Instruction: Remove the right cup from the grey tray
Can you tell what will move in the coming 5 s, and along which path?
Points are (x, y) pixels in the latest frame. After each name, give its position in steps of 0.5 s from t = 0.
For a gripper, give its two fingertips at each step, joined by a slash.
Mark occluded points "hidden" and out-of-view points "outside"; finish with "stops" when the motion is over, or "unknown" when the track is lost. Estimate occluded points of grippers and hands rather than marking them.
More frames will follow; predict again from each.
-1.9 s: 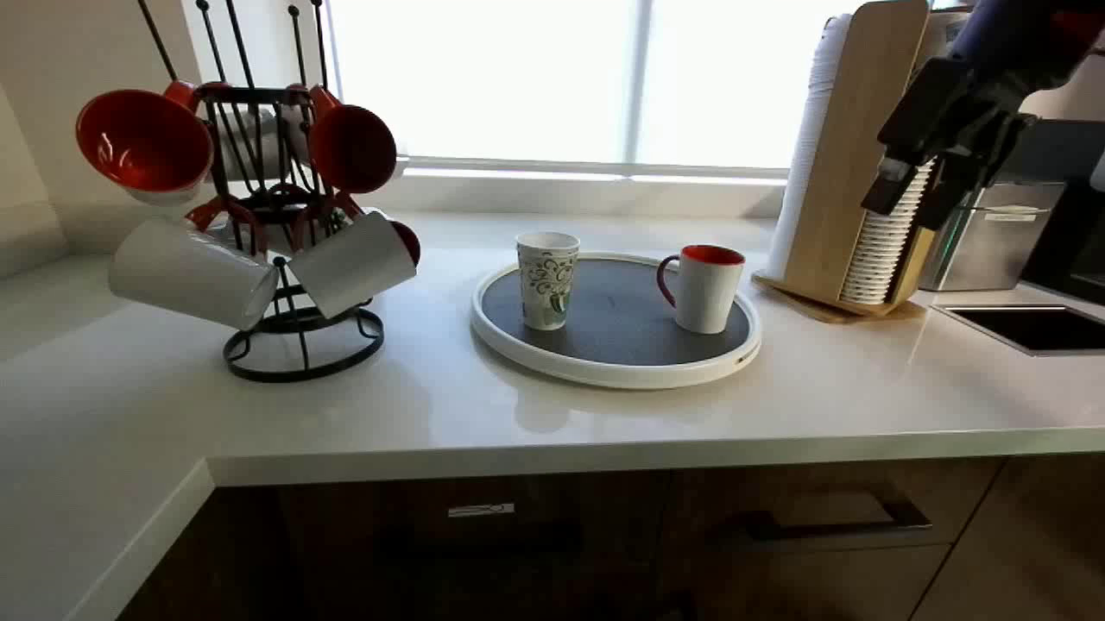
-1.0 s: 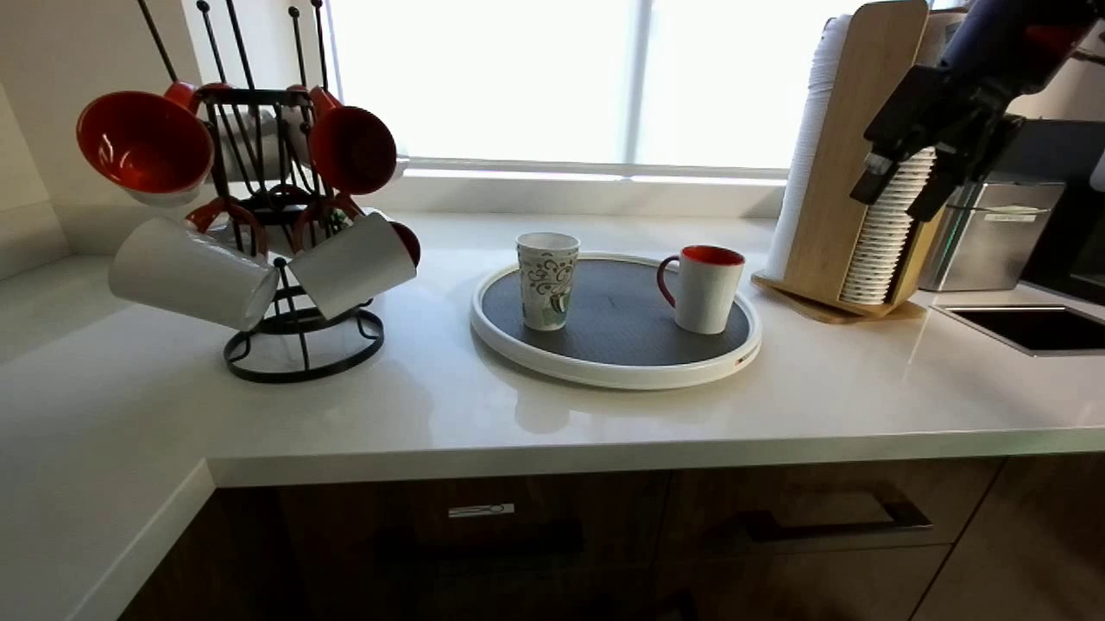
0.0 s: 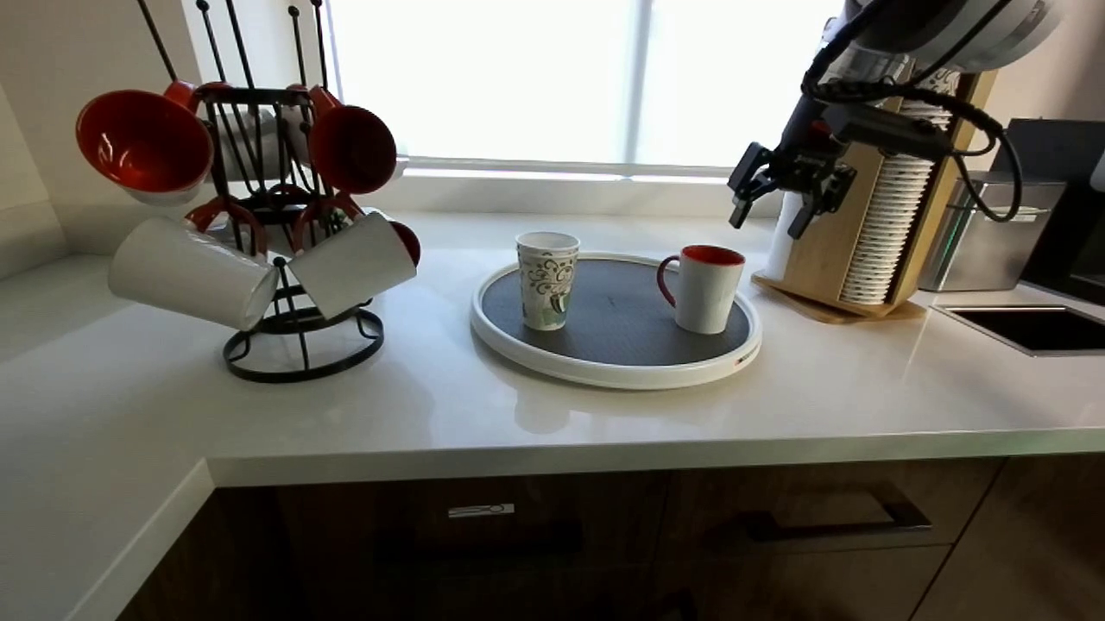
white mug with red interior: (704, 288) (704, 288) (704, 288) (704, 284) (704, 263) (721, 226) (736, 187) (722, 183) (690, 184) (667, 186) (660, 195)
gripper: (791, 237)/(737, 228) (783, 249)/(729, 238) (763, 273)/(719, 263) (738, 277)/(726, 275) (731, 267)/(726, 265) (758, 225)/(753, 223) (769, 176)/(764, 174) (760, 180)/(755, 179) (705, 188)/(700, 187) (699, 181)/(694, 179) (686, 194)/(682, 193)

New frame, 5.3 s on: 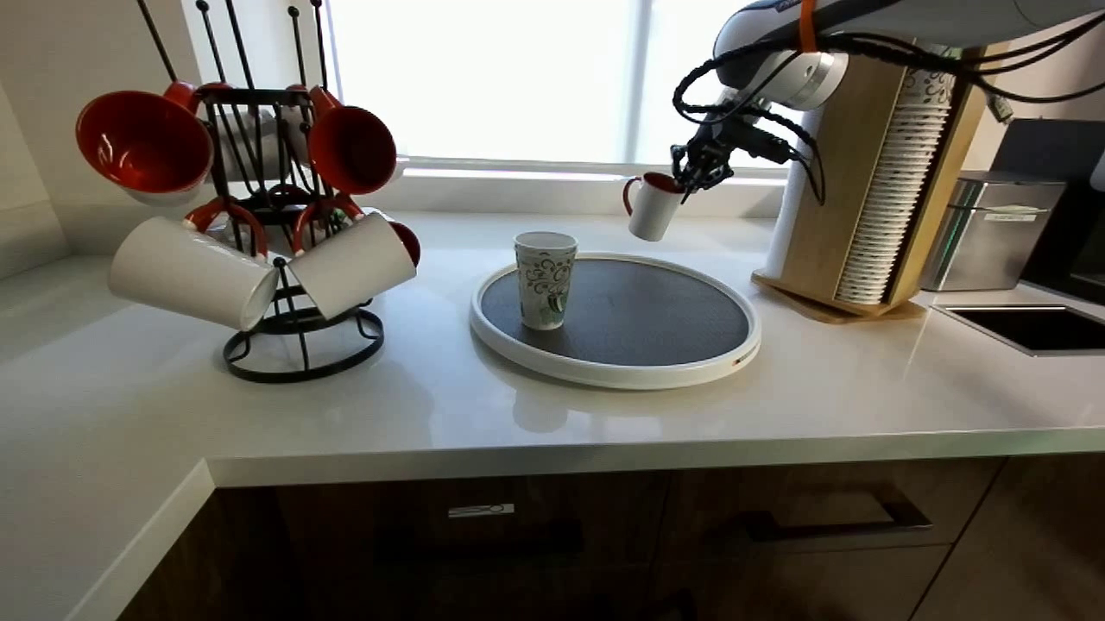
white mug with red interior: (653, 205) (655, 212) (657, 220) (660, 225) (664, 230) (668, 234) (673, 237) stops
gripper: (680, 204)/(676, 203) (678, 215)/(674, 214) (681, 220)/(677, 219) (685, 226)/(681, 225) (689, 234)/(685, 232) (694, 235)/(690, 234) (697, 238)/(693, 237) (701, 242)/(696, 240) (712, 233)/(682, 223) (707, 184)/(664, 171) (690, 142)/(644, 129)

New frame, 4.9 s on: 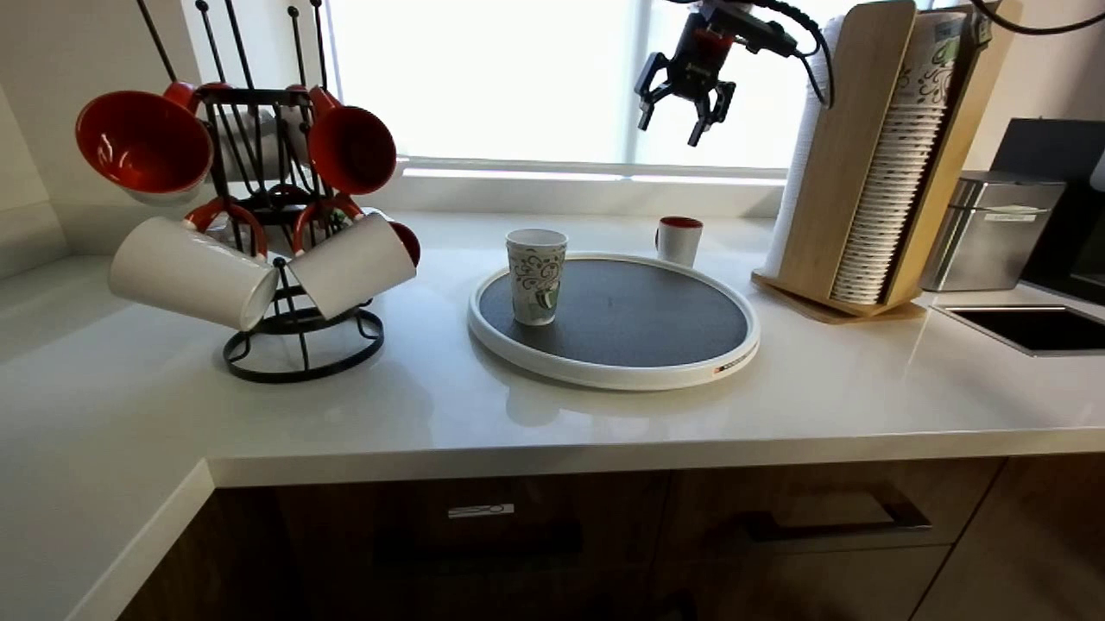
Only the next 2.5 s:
gripper: (691, 147)/(645, 132) (683, 128)/(634, 124) (662, 124)/(606, 116) (704, 124)/(646, 119) (739, 150)/(679, 135) unknown

